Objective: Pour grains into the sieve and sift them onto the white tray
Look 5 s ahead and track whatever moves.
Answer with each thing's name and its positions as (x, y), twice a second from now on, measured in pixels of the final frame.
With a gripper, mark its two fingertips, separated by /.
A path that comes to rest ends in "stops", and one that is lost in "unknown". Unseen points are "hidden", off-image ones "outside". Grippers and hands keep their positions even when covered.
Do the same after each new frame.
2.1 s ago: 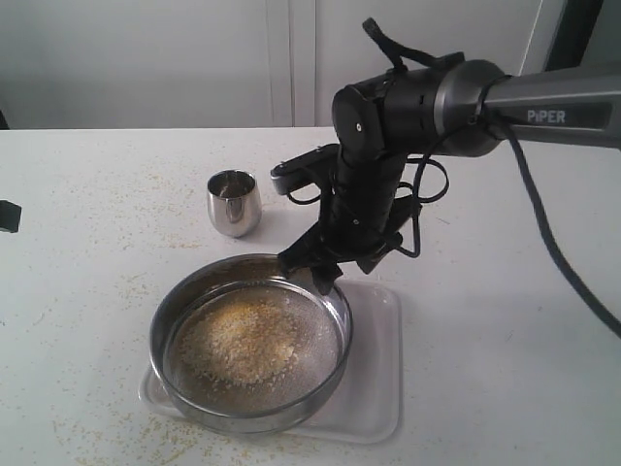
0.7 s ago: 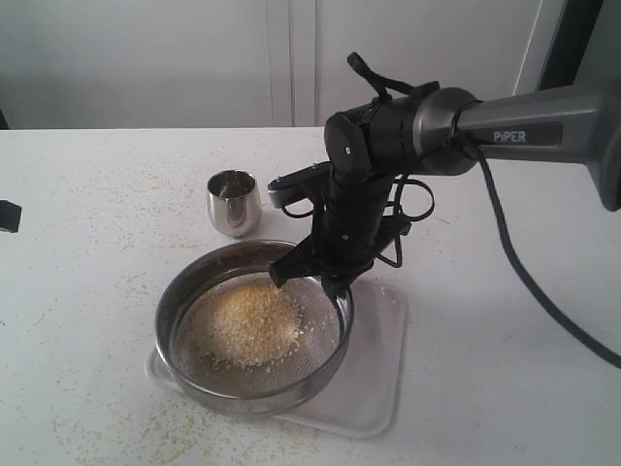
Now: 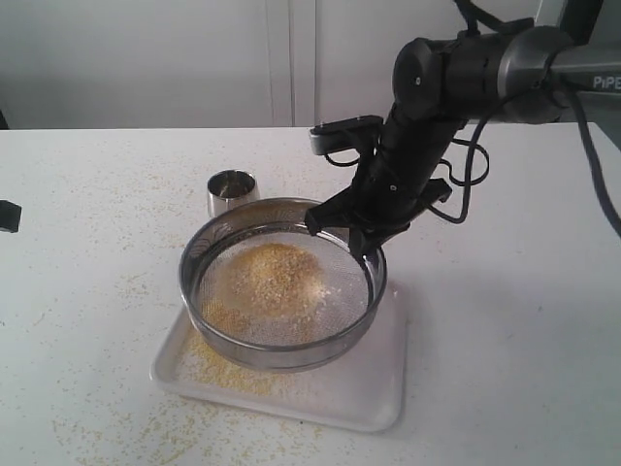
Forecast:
round metal sieve: (282, 284) (292, 288) (302, 292) (305, 283) (300, 277) (300, 282) (293, 275) (302, 298) (315, 319) (313, 324) (261, 282)
robot's right gripper: (353, 254)/(356, 253) (361, 254)/(364, 253) (362, 250)/(365, 249) (369, 247)/(372, 246) (359, 234)/(362, 232) (360, 239)/(363, 238) (365, 240)/(368, 238) (355, 238)/(358, 236) (361, 254)/(363, 252) (348, 254)/(351, 251) (325, 223)/(328, 221)

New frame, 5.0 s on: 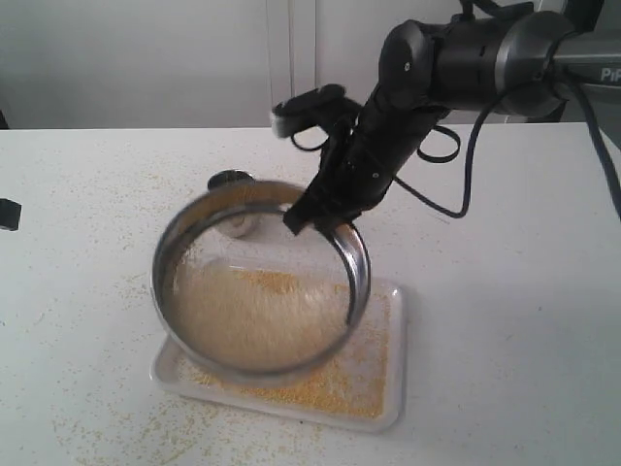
round metal sieve: (261, 282) (272, 259) (269, 246) (287, 263) (299, 285) (297, 295) (289, 280) (296, 281) (290, 293) (281, 318) (294, 281)
robot's right gripper: (325, 223)/(328, 221) (333, 231)/(336, 229) (334, 230)/(337, 228) (359, 238)/(362, 236) (350, 261)/(354, 260) (362, 244)/(365, 243) (356, 256)/(358, 254) (365, 252)/(369, 251) (368, 270)/(371, 268) (346, 262)/(349, 261) (358, 248)/(361, 247)

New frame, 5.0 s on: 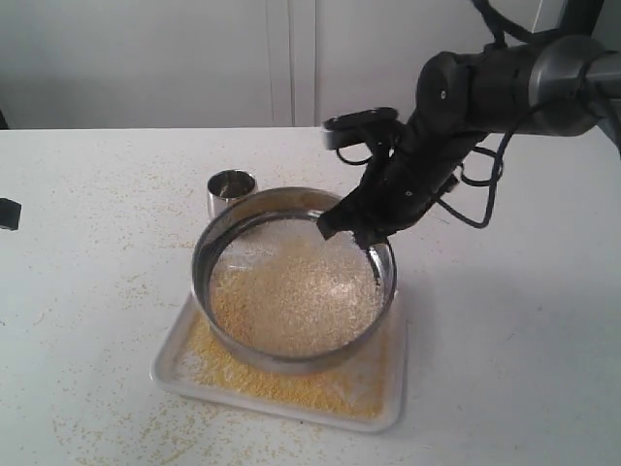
round metal sieve: (294, 281) (300, 295) (292, 308) (298, 317) (296, 297) (292, 294) (263, 271) (278, 291) (316, 273) (318, 286) (310, 309)
robot's right gripper: (358, 248)/(361, 247) (369, 262)/(372, 262) (364, 281)/(367, 280) (366, 256)/(369, 255) (332, 267)/(335, 266) (359, 251)/(363, 249) (331, 228)/(334, 226) (327, 214)/(330, 212) (377, 254)/(380, 254) (359, 250)/(363, 249) (367, 256)/(371, 255)

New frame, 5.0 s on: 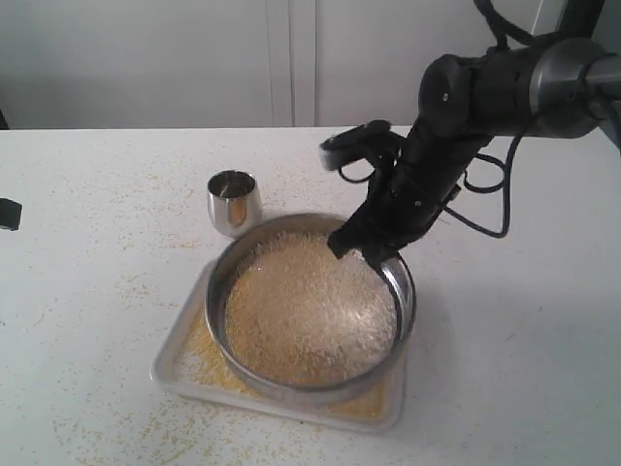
round metal sieve: (310, 309) (307, 305) (304, 302) (308, 290) (332, 258) (379, 206) (403, 191) (411, 200) (401, 204) (386, 206) (386, 206)
robot's right gripper: (367, 256)/(371, 255) (367, 262)/(370, 260) (364, 255)/(367, 253) (377, 262)/(380, 261) (382, 213)/(385, 212) (440, 171)/(444, 171) (482, 185)/(485, 185) (475, 198)/(478, 199) (451, 197)/(454, 197) (439, 200)/(456, 202) (432, 196)/(463, 199)

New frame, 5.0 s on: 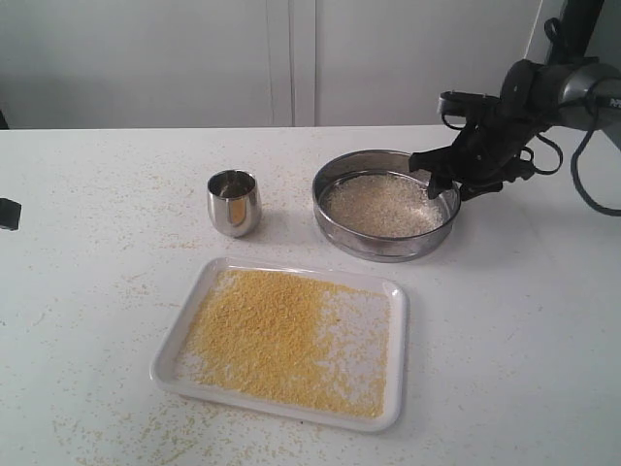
robot's right gripper: (432, 196)/(463, 199) (442, 173)/(469, 174) (471, 163)/(472, 163) (485, 174)/(485, 174) (508, 179)/(508, 179) (536, 190)/(536, 190) (569, 190)/(569, 190) (606, 202)/(606, 202) outside outside outside

